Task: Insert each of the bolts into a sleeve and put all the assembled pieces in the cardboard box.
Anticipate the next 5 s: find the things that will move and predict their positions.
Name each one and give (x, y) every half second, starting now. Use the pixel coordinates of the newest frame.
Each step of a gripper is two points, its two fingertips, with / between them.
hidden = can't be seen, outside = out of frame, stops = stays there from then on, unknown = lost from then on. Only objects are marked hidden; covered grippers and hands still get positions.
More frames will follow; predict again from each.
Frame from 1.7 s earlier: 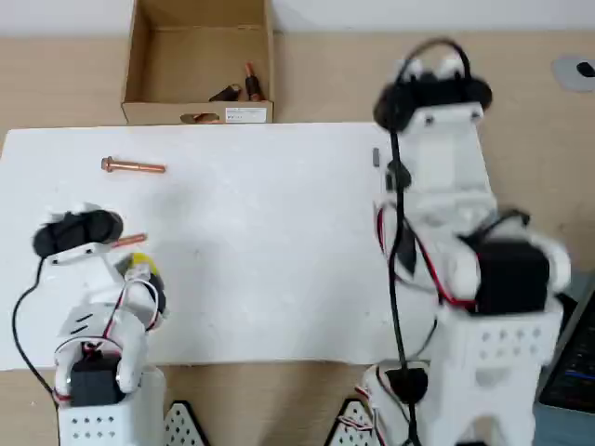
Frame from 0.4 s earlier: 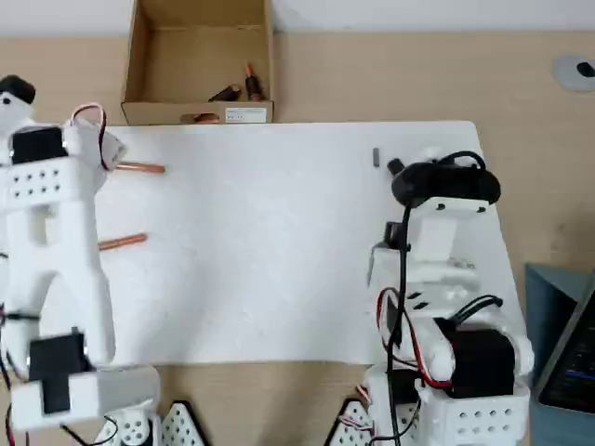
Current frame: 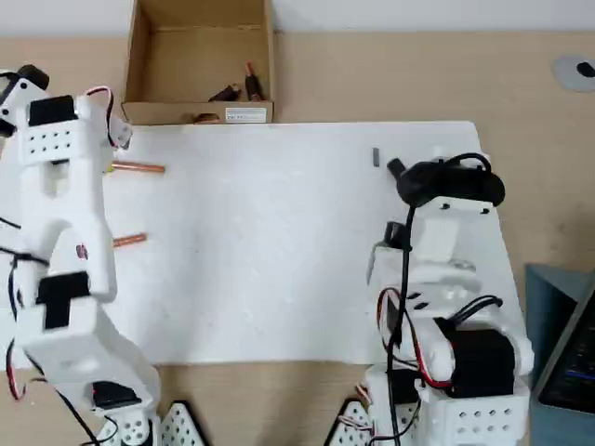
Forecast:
copper bolt: (133, 166) (133, 166) (133, 167) (130, 176) (118, 162) (109, 148) (114, 186) (130, 210) (158, 220) (186, 230) (195, 227)
black sleeve: (396, 236) (396, 236) (396, 236) (396, 236) (398, 237) (401, 238) hidden hidden hidden (255, 242) (240, 254)
left gripper: (93, 153)/(109, 169) (100, 154)/(111, 171) (108, 156)/(113, 175) (113, 166)/(115, 183) (105, 148)/(106, 160) (90, 123)/(95, 127) (90, 149)/(101, 143) (111, 196)/(125, 186) (138, 207)/(153, 198) (165, 219)/(181, 210) (171, 214)/(189, 204)
right gripper: (385, 242)/(407, 239) (385, 242)/(407, 239) (385, 242)/(407, 239) (385, 242)/(407, 239) (386, 242)/(410, 239) (393, 241)/(418, 238) (398, 240)/(422, 238) (372, 244)/(395, 238) (310, 249)/(331, 237) (247, 253)/(266, 237) (235, 265)/(253, 247)

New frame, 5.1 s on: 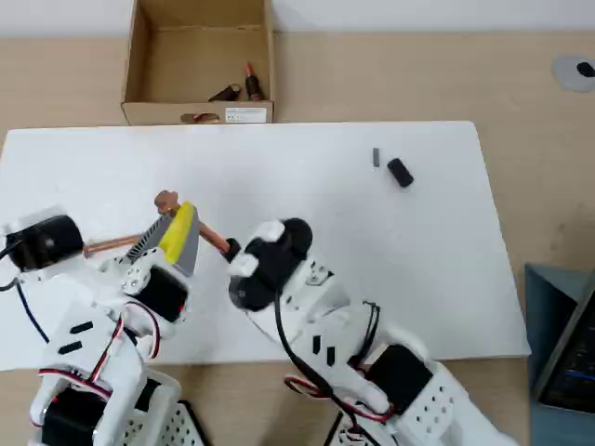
copper bolt: (196, 226) (206, 234) (224, 253) (234, 260) (241, 266) (245, 271) (247, 273) (279, 259) (285, 159) (257, 76) (228, 48)
black sleeve: (238, 256) (234, 262) (238, 267) (236, 262) (236, 262) (237, 264) (238, 265) (272, 251) hidden (251, 72) (229, 49)
left gripper: (172, 213)/(190, 203) (183, 221)/(202, 212) (201, 241)/(222, 232) (208, 245)/(251, 238) (210, 250)/(256, 247) (207, 254)/(255, 256) (174, 240)/(210, 241) (122, 236)/(136, 234) (118, 265)/(127, 262) (125, 277)/(134, 275) (125, 277)/(135, 275)
right gripper: (233, 267)/(251, 249) (232, 274)/(249, 254) (233, 277)/(251, 256) (233, 276)/(251, 255) (233, 275)/(251, 256) (233, 275)/(251, 256) (234, 276)/(252, 257) (266, 262)/(285, 246) (271, 172)/(292, 159) (248, 92)/(269, 81) (220, 55)/(239, 45)

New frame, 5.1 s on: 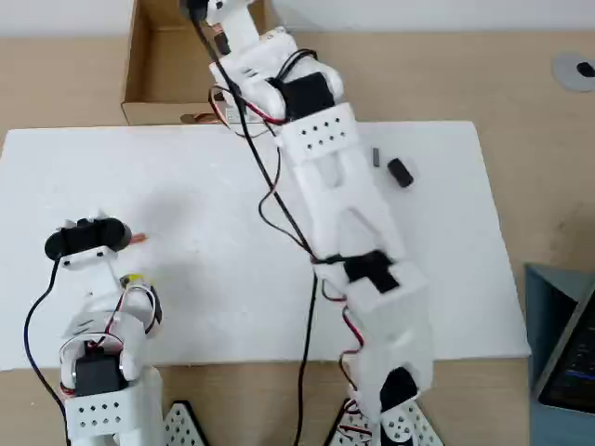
copper bolt: (223, 45) (214, 72) (210, 85) (206, 86) (217, 90) stops
black sleeve: (223, 44) hidden hidden (206, 86) (217, 90) stops
assembled bolt and sleeve: (223, 96) hidden hidden hidden (237, 95) stops
right gripper: (215, 49)/(233, 39) (206, 79)/(223, 68) (205, 90)/(221, 78) (210, 93)/(238, 71) (237, 85)/(265, 65) (282, 89)/(309, 73) (335, 108)/(364, 98) (384, 134)/(414, 130) (387, 154)/(418, 146) (390, 174)/(421, 162) (391, 176)/(415, 165)

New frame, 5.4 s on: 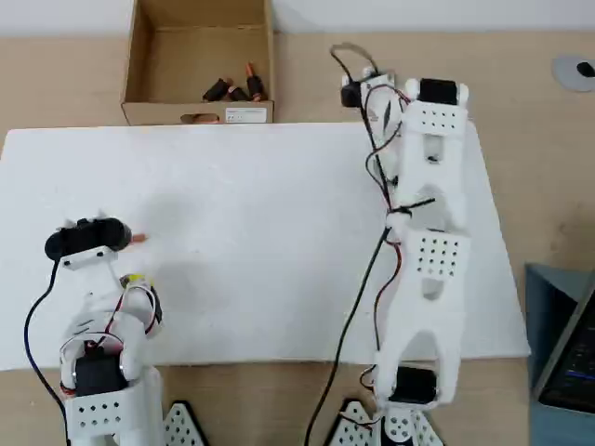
black sleeve: (401, 174) hidden hidden (413, 242) (428, 244) (445, 245) stops
left gripper: (125, 277)/(135, 275) (125, 277)/(135, 275) (121, 270)/(131, 268) (106, 260)/(116, 257) (88, 231)/(100, 230) (80, 225)/(94, 237) (80, 242)/(91, 265) (84, 251)/(92, 276) (84, 249)/(90, 274) (92, 247)/(99, 274) (87, 239)/(94, 263)
right gripper: (391, 178)/(411, 168) (391, 152)/(411, 144) (393, 160)/(414, 155) (398, 217)/(421, 214) (416, 247)/(440, 247) (433, 247)/(456, 249) stops

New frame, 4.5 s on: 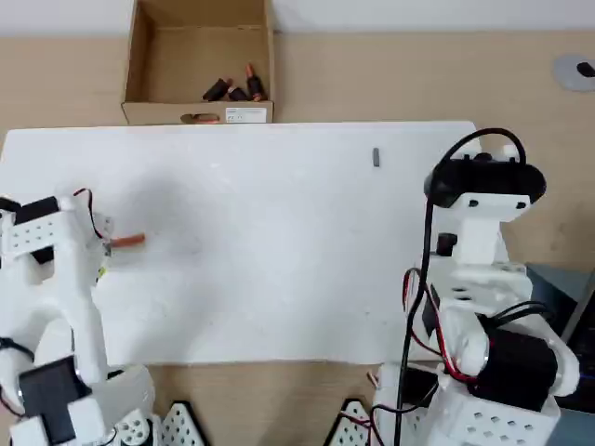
copper bolt: (111, 243) (110, 241) (110, 239) (109, 239) (109, 243) (104, 230) (95, 211) (91, 229) (137, 226) (166, 234) (195, 242)
black sleeve: (446, 245) (446, 245) (446, 245) (446, 245) (446, 245) (452, 241) (459, 237) (451, 255) hidden hidden hidden
left gripper: (93, 247)/(99, 274) (87, 238)/(93, 263) (81, 230)/(87, 251) (85, 229)/(89, 252) (90, 236)/(93, 252) (84, 220)/(85, 235) (73, 196)/(71, 210) (59, 196)/(70, 188) (113, 217)/(128, 206) (141, 221)/(158, 211) (169, 225)/(189, 216)
right gripper: (434, 248)/(457, 249) (434, 248)/(457, 249) (434, 248)/(457, 249) (434, 248)/(457, 249) (434, 248)/(457, 249) (439, 245)/(463, 246) (445, 241)/(471, 242) (436, 253)/(461, 253) (400, 247)/(424, 243) (347, 263)/(370, 254) (295, 279)/(315, 264)

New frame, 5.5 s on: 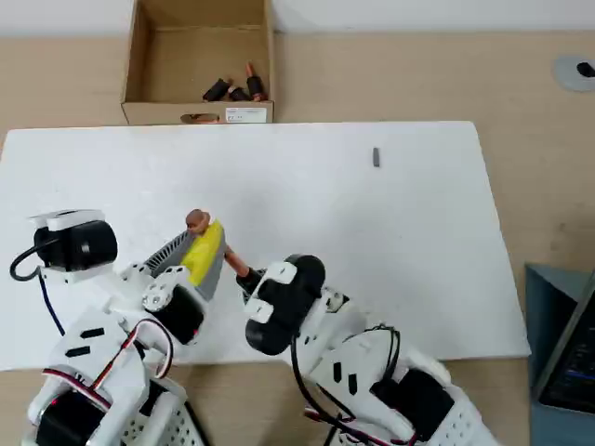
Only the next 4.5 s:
copper bolt: (222, 249) (234, 263) (249, 287) hidden hidden (271, 260) (269, 193) (268, 127) (253, 70) (233, 64)
black sleeve: (253, 282) (255, 283) (257, 286) (259, 285) (263, 282) (266, 254) (267, 191) (267, 128) (254, 72) hidden
left gripper: (195, 230)/(218, 221) (208, 245)/(231, 239) (223, 268)/(246, 266) (213, 253)/(254, 259) (199, 241)/(234, 248) (182, 239)/(190, 241) (167, 248)/(175, 248) (151, 256)/(160, 254) (141, 261)/(151, 258) (141, 261)/(151, 258)
right gripper: (245, 294)/(264, 274) (246, 294)/(264, 274) (247, 294)/(265, 274) (248, 294)/(267, 275) (253, 293)/(271, 274) (258, 265)/(277, 247) (258, 200)/(278, 185) (258, 135)/(279, 123) (245, 77)/(265, 67) (225, 70)/(243, 59)

